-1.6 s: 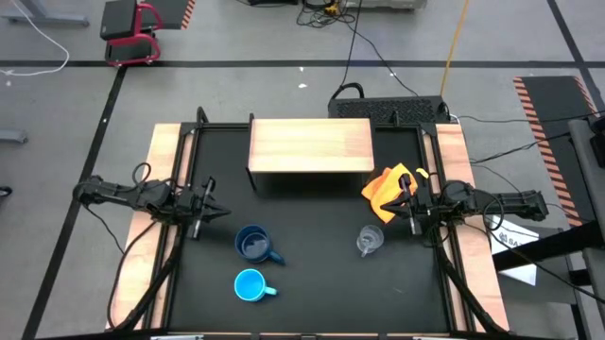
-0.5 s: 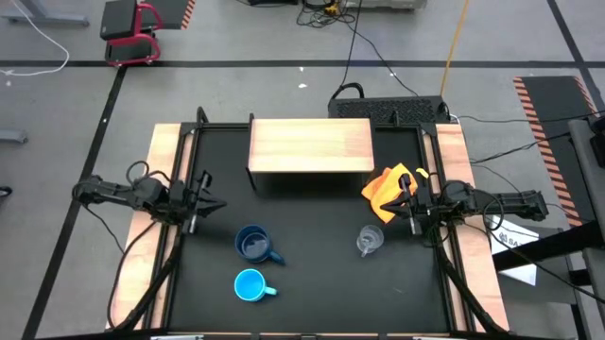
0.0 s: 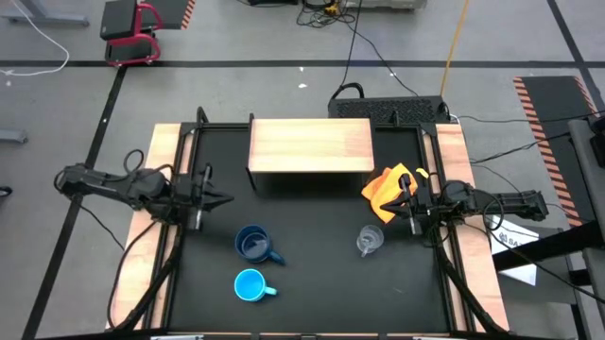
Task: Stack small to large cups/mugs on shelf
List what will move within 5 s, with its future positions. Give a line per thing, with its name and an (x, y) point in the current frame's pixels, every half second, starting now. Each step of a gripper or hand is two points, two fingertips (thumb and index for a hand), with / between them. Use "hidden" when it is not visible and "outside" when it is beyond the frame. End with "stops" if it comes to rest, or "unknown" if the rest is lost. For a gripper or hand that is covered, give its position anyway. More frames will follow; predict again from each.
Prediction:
left gripper: (233, 199)/(233, 196) (250, 194)/(250, 191) (250, 195)/(250, 193) (257, 204)/(258, 201) (255, 211)/(258, 209) (253, 218)/(258, 216) (247, 234)/(257, 228) (245, 235)/(255, 228) (247, 240)/(259, 232) stops

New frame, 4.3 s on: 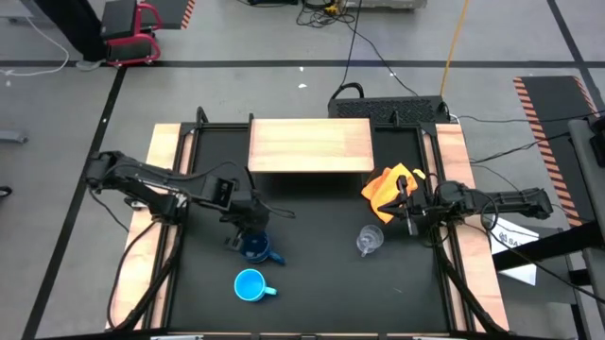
right gripper: (377, 211)/(377, 208) (377, 211)/(377, 208) (376, 211)/(376, 208) (376, 211)/(376, 208) (378, 213)/(378, 211) (386, 225)/(385, 222) stops

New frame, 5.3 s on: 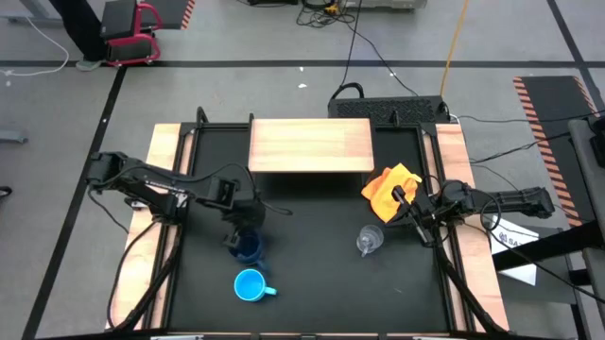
dark blue mug: (248, 247) (251, 247) (255, 243) (258, 223) (259, 207) (261, 193) (265, 165) (269, 152) (274, 139) (273, 136) (271, 133)
left gripper: (246, 238)/(250, 234) (247, 236)/(251, 233) (248, 231)/(252, 227) (250, 210)/(253, 206) (250, 195)/(254, 191) (251, 181)/(255, 177) (253, 155)/(257, 151) (260, 142)/(264, 138) (268, 128)/(271, 125) (266, 125)/(270, 122) (264, 122)/(268, 118)

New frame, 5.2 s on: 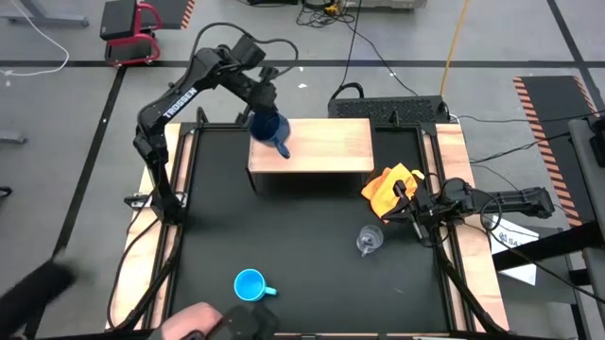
dark blue mug: (270, 131) (271, 137) (271, 140) (270, 141) (270, 142) (270, 143) (271, 143) stops
left gripper: (264, 121)/(268, 117) (266, 128)/(270, 124) (266, 131)/(270, 127) (266, 132)/(269, 128) (265, 133)/(269, 129) (265, 133)/(269, 130) (266, 134)/(270, 130) (268, 134)/(271, 130) (268, 132)/(272, 128) stops
human hand: (204, 335)/(221, 317) (214, 337)/(231, 324) (217, 338)/(235, 327) (216, 338)/(234, 327) (216, 338)/(234, 327) (217, 338)/(235, 327) (220, 338)/(238, 327) (223, 338)/(241, 327) (211, 338)/(234, 318) (199, 337)/(227, 310) (197, 337)/(226, 308)

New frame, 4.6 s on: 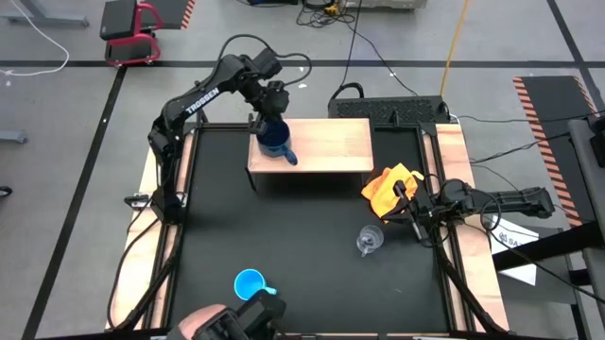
left gripper: (268, 130)/(273, 126) (268, 131)/(275, 125) (268, 131)/(277, 125) (268, 130)/(278, 124) (267, 128)/(278, 121) (263, 134)/(274, 127) (261, 137)/(272, 131) (263, 143)/(273, 136) (259, 146)/(267, 138) (237, 139)/(240, 127) (258, 130)/(261, 120)
human hand: (197, 337)/(226, 308) (197, 338)/(226, 309) (197, 338)/(225, 309) (199, 338)/(226, 312) (210, 338)/(230, 325) (212, 338)/(229, 336) outside outside outside outside outside

